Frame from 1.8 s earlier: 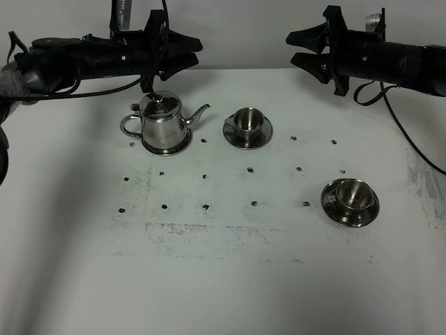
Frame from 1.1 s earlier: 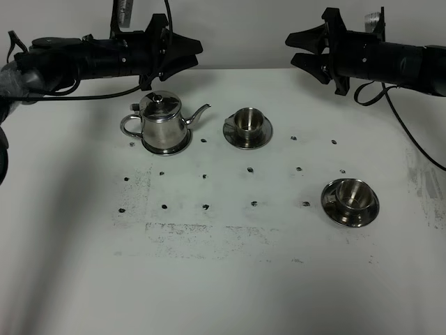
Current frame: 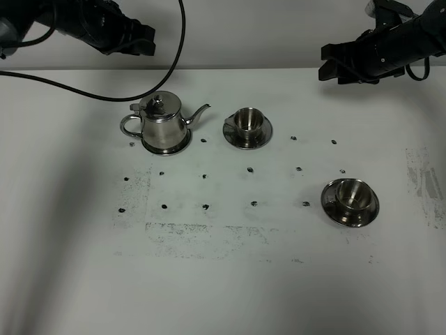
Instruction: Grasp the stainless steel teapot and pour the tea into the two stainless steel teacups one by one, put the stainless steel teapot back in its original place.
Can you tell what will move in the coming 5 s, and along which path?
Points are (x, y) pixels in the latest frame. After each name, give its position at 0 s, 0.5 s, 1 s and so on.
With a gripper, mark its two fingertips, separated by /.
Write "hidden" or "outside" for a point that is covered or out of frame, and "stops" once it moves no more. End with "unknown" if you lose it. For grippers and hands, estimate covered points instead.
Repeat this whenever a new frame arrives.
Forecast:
left gripper: (153, 50)/(154, 35) (123, 44)/(129, 30) (126, 67)/(130, 60) (110, 97)/(117, 82) (70, 120)/(80, 102) (34, 130)/(54, 108) (20, 132)/(50, 106) (36, 131)/(64, 104) (50, 130)/(78, 103) (59, 134)/(87, 107) (80, 132)/(104, 109)
right gripper: (319, 75)/(321, 54) (343, 71)/(341, 49) (374, 71)/(372, 55) (425, 107)/(420, 89) outside outside outside outside outside outside outside

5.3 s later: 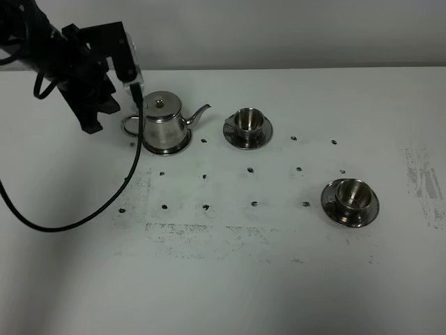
stainless steel teapot: (164, 123) (164, 123) (164, 123) (164, 123) (164, 123) (165, 122) (166, 121) (168, 120) (169, 118) (171, 116) (172, 96)
left gripper: (95, 131)/(116, 109) (92, 131)/(110, 117) (108, 126)/(124, 112) (114, 128)/(127, 117) (119, 126)/(131, 117) (127, 130)/(137, 121) (134, 133)/(144, 124) (139, 136)/(147, 127) (139, 139)/(146, 128) (139, 137)/(145, 127) (133, 118)/(141, 107)

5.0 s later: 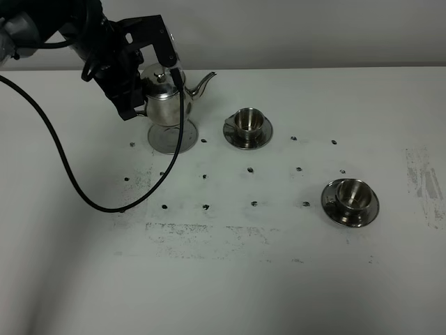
stainless steel teapot: (168, 96) (213, 102) (259, 115) (284, 129) (294, 137) (299, 141) (300, 143) (303, 145) (305, 147) (307, 148) (310, 146)
left gripper: (130, 118)/(138, 107) (167, 122)/(179, 108) (210, 135)/(224, 121) (234, 148)/(248, 135) (242, 155)/(257, 142) (248, 159)/(263, 145) (251, 163)/(265, 148) (254, 167)/(268, 152) (257, 171)/(270, 155) (259, 171)/(272, 155) (260, 167)/(275, 152)

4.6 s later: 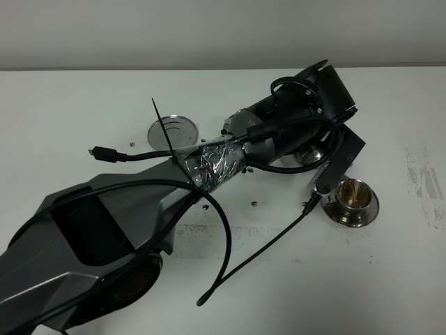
stainless steel teapot: (308, 147) (311, 146) (316, 147) (320, 148) (324, 150) (325, 150) (323, 150) (315, 145) (311, 142) (308, 155) (297, 177)
left gripper: (259, 170)/(273, 154) (261, 166)/(275, 152) (265, 165)/(279, 151) (268, 164)/(283, 150) (272, 164)/(286, 151) (272, 164)/(287, 150) (270, 166)/(285, 152) (264, 165)/(279, 150) (260, 165)/(275, 150) (257, 181)/(272, 164) (250, 206)/(263, 186)

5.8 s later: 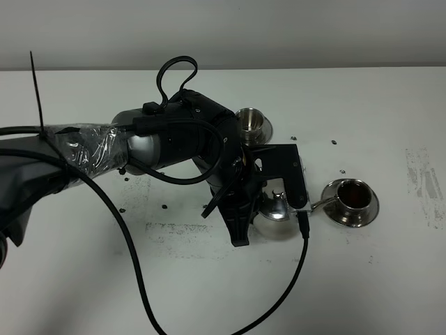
stainless steel teapot: (281, 209) (248, 145) (219, 99) (195, 81) (183, 77) (191, 78) (199, 78) (203, 77) (207, 76) (211, 75) (214, 74)
left gripper: (240, 244)/(251, 221) (211, 179)/(220, 157) (182, 130)/(192, 110) (153, 105)/(167, 88) (139, 100)/(153, 84) (147, 101)/(161, 84) (155, 101)/(168, 84) (158, 98)/(172, 82) (161, 95)/(175, 80) (165, 92)/(178, 78) (167, 89)/(181, 75)

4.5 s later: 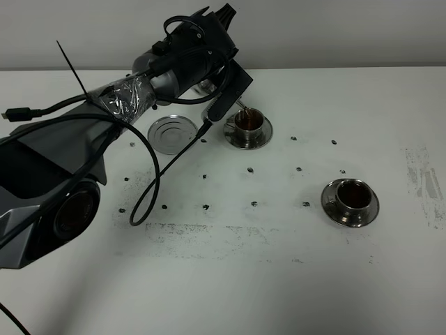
stainless steel teapot: (211, 75) (214, 74) (218, 76) (218, 77) (219, 76) (218, 76) (218, 75) (219, 91) (219, 120) (220, 149) (201, 128)
left gripper: (164, 92)/(178, 78) (167, 89)/(181, 75) (170, 90)/(184, 76) (171, 90)/(185, 77) (171, 92)/(185, 78) (169, 96)/(185, 80) (167, 101)/(185, 82) (174, 132)/(187, 110) (195, 160)/(198, 142) (219, 182)/(213, 171) (204, 161)/(197, 151)

